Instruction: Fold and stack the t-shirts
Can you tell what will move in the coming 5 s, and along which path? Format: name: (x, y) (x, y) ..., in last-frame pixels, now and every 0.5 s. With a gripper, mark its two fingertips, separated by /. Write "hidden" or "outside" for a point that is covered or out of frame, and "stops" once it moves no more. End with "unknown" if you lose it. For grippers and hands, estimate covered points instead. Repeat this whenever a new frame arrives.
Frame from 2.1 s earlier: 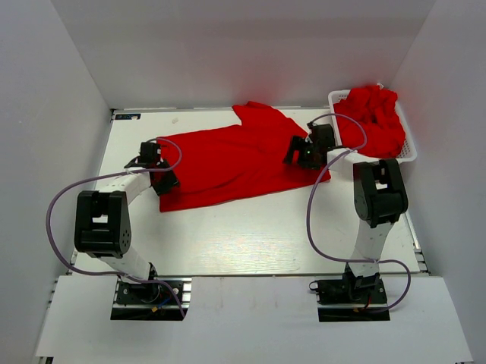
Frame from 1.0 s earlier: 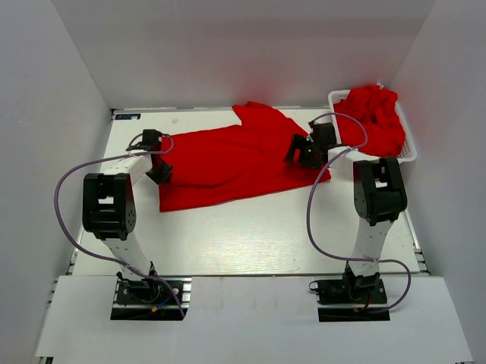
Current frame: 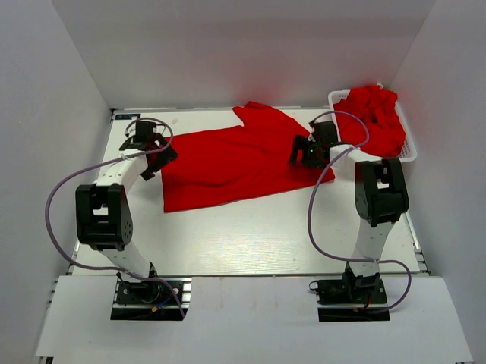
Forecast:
robot's left gripper: (155, 174)/(173, 160) (204, 174)/(225, 171) (221, 184)/(240, 188) (219, 179)/(239, 182) (208, 170)/(229, 174) (208, 168)/(225, 182) (206, 172)/(222, 186) (199, 160)/(217, 172) (192, 152)/(214, 158) (192, 192)/(214, 193) (185, 211)/(207, 207)
robot's right gripper: (290, 162)/(309, 165) (292, 155)/(312, 157) (293, 156)/(313, 159) (294, 156)/(313, 159) (294, 157)/(313, 159) (294, 159)/(314, 161) (294, 159)/(314, 161) (294, 160)/(314, 162) (295, 155)/(316, 157) (293, 163)/(313, 167) (298, 168)/(316, 177)

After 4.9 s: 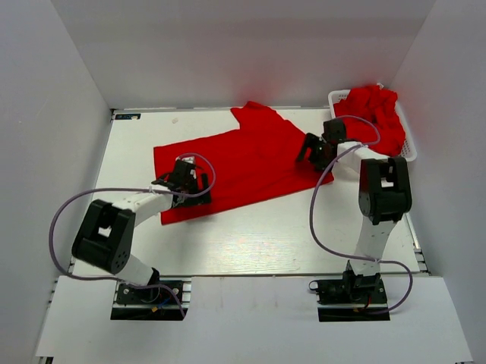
red t-shirt: (243, 165) (254, 195) (257, 196) (257, 196) (257, 196) (257, 196) (257, 196) (257, 196) (257, 196) (257, 200) (256, 204)
robot's left gripper: (186, 204)/(208, 201) (179, 229)/(202, 223) (176, 166)/(199, 159) (159, 160)/(179, 153) (168, 163)/(182, 159) (178, 160)/(178, 160) (180, 160)/(180, 160) (182, 160)/(182, 160) (184, 160)/(184, 160) (183, 161)/(183, 161) (179, 167)/(179, 167)
robot's right gripper: (297, 162)/(315, 170) (308, 203)/(327, 215) (302, 148)/(323, 154) (287, 116)/(307, 118) (285, 112)/(304, 113) (282, 119)/(301, 120) (284, 122)/(294, 123) (289, 125)/(291, 125) (294, 126)/(294, 126) (308, 137)/(308, 137) (321, 155)/(321, 155)

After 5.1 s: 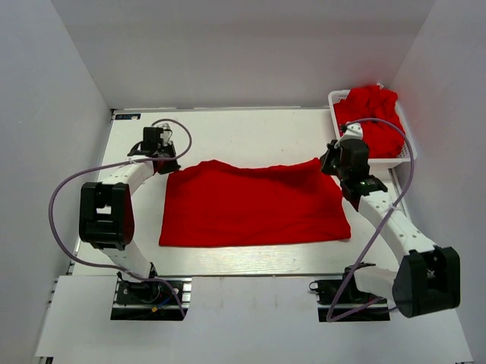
red t-shirt: (256, 205) (256, 208) (256, 211) (256, 212) (256, 212) (256, 212) (255, 210) (243, 196) (236, 200) stops
robot's left gripper: (178, 168)/(178, 168) (172, 169)/(172, 169) (168, 177)/(168, 177) (167, 191)/(167, 191) (147, 200)/(169, 187) (171, 190)/(192, 181) (180, 199)/(201, 193) (183, 224)/(205, 215) (201, 262)/(222, 254) (205, 200)/(229, 200) (171, 167)/(195, 161)
robot's right gripper: (322, 157)/(322, 157) (332, 171)/(332, 171) (334, 185)/(334, 185) (330, 209)/(330, 209) (314, 220)/(335, 227) (297, 196)/(314, 199) (299, 199)/(318, 204) (276, 151)/(292, 156) (240, 137)/(254, 139) (240, 135)/(256, 134) (236, 147)/(256, 146)

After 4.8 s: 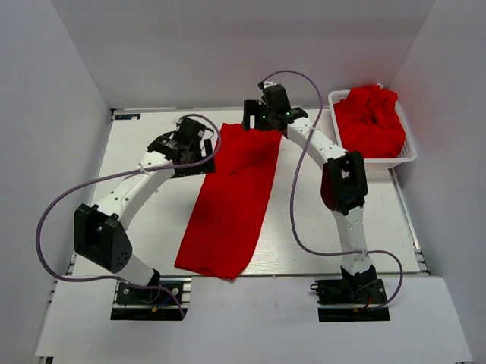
red t-shirt: (233, 201) (233, 201) (248, 179) (254, 173) (254, 172) (254, 172) (254, 172) (254, 172) (254, 170) (254, 164) (256, 156)
robot's left gripper: (183, 175)/(209, 171) (159, 174)/(182, 165) (158, 168)/(180, 159) (171, 180)/(192, 172) (183, 209)/(205, 204) (196, 224)/(217, 224) (208, 222)/(219, 223) (217, 222)/(217, 222) (211, 228)/(211, 228) (223, 200)/(223, 200) (230, 170)/(230, 170)
robot's right gripper: (242, 127)/(262, 126) (235, 163)/(255, 162) (249, 145)/(268, 145) (256, 149)/(273, 141) (263, 196)/(283, 188) (264, 235)/(284, 234) (262, 242)/(274, 242) (266, 244)/(266, 244) (268, 241)/(268, 241) (264, 213)/(264, 213) (272, 184)/(272, 184)

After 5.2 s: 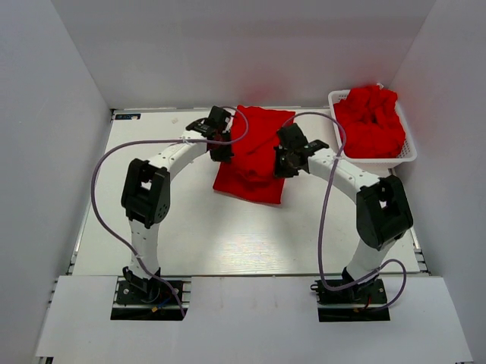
red t-shirt: (256, 155) (256, 152) (256, 151) (256, 150) (256, 150) (256, 150) (256, 150) (256, 150) (256, 157) (254, 166) (254, 163)
robot's left gripper: (230, 161)/(230, 161) (232, 150)/(232, 150) (234, 147)/(234, 147) (221, 134)/(241, 132) (203, 143)/(225, 141) (203, 173)/(224, 173) (205, 176)/(226, 177) (214, 176)/(225, 177) (223, 184)/(223, 184) (219, 199)/(219, 199) (227, 164)/(227, 164)
robot's right gripper: (275, 177)/(275, 177) (279, 164)/(279, 164) (280, 159)/(280, 159) (272, 144)/(288, 145) (280, 152)/(300, 153) (271, 181)/(291, 184) (268, 182)/(289, 186) (272, 188)/(282, 190) (278, 195)/(278, 195) (284, 205)/(284, 205) (285, 175)/(285, 175)

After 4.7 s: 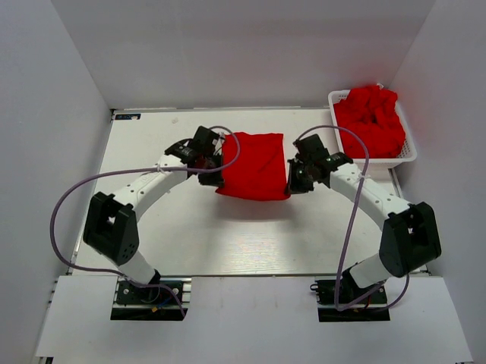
red t-shirt: (254, 167) (254, 158) (254, 153) (253, 148) (253, 144) (253, 143) (253, 143) (252, 143) (236, 139) (194, 128) (167, 122)
robot's left gripper: (222, 185)/(222, 185) (227, 145)/(227, 145) (224, 132)/(224, 132) (227, 123)/(227, 123) (210, 115)/(230, 111) (211, 120)/(231, 119) (216, 140)/(235, 142) (227, 141)/(230, 142) (215, 134)/(215, 134) (170, 110)/(170, 110) (137, 104)/(137, 104)
robot's right gripper: (286, 192)/(286, 192) (287, 156)/(287, 156) (287, 139)/(287, 139) (286, 134)/(286, 134) (276, 112)/(294, 116) (280, 123)/(299, 125) (283, 132)/(302, 133) (290, 146)/(310, 147) (300, 149)/(322, 151) (301, 145)/(323, 148) (298, 136)/(319, 140)

